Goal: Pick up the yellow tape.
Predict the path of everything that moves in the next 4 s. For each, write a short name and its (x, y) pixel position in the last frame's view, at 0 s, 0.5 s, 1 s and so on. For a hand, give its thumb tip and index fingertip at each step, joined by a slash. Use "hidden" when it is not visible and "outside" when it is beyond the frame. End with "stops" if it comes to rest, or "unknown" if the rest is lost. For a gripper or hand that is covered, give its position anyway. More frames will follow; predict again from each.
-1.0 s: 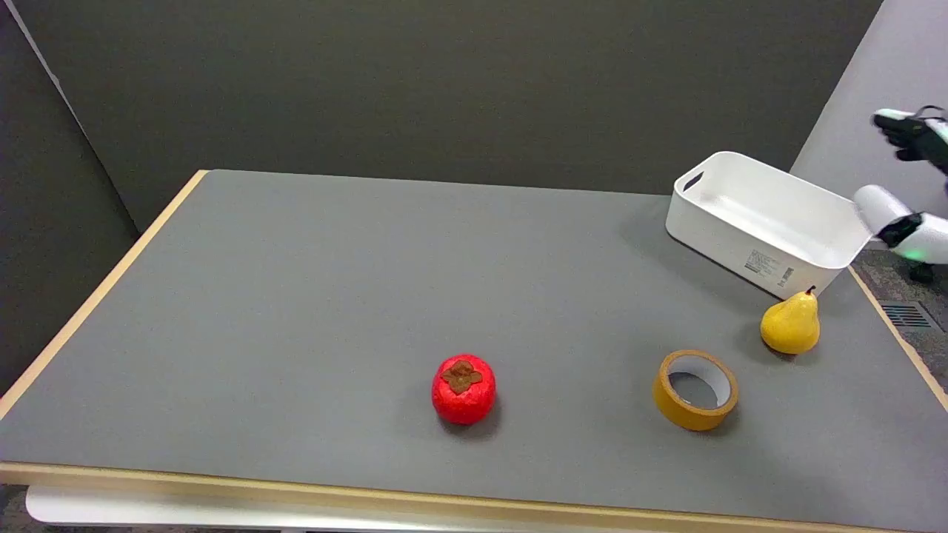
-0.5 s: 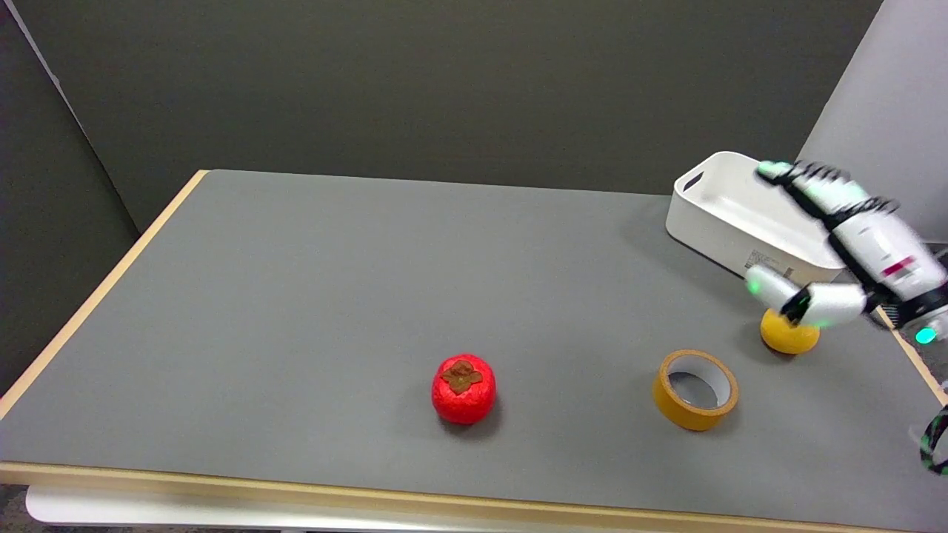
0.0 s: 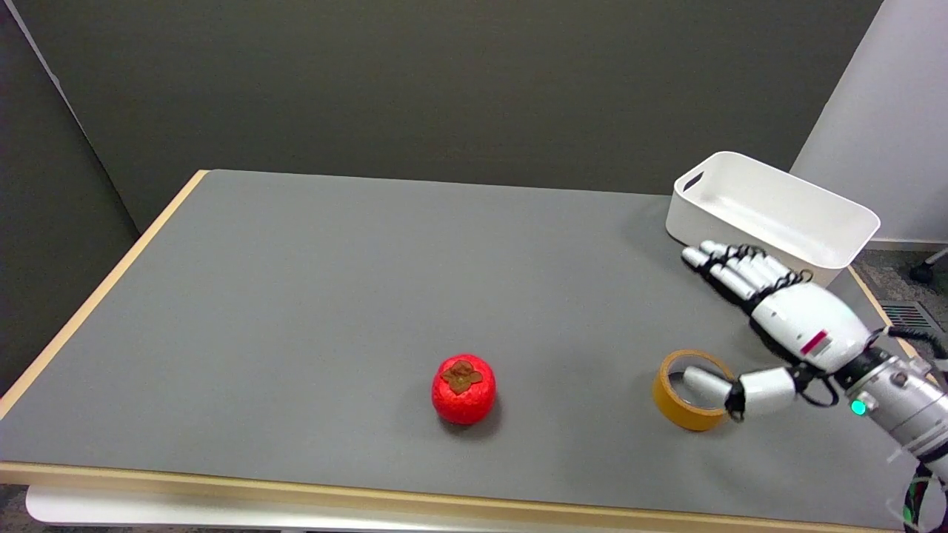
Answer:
white robot hand: (686, 373)/(683, 253) (683, 423)/(668, 298) (689, 416)/(672, 296) (689, 415)/(675, 303) (683, 418)/(671, 310) (678, 418)/(670, 316) (681, 415)/(668, 328) (673, 415)/(672, 332) (664, 417)/(677, 332)

